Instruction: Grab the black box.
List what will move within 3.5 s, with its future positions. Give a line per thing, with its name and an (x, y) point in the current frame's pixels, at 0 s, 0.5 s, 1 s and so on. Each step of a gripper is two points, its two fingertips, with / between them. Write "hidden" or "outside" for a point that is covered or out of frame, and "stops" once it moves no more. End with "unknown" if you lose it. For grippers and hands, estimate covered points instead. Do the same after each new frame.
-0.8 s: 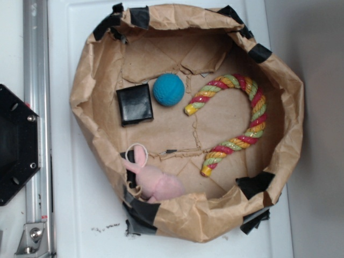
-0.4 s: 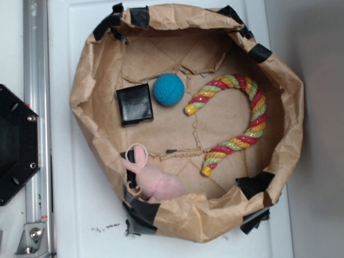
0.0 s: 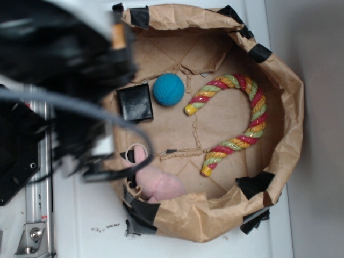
robot gripper: (123, 43)/(103, 118) (148, 63)/(136, 120) (150, 69)/(142, 122) (142, 71)/(138, 123) (133, 80)/(135, 122) (141, 83)/(145, 119) (156, 76)/(160, 114) (168, 70)/(172, 110)

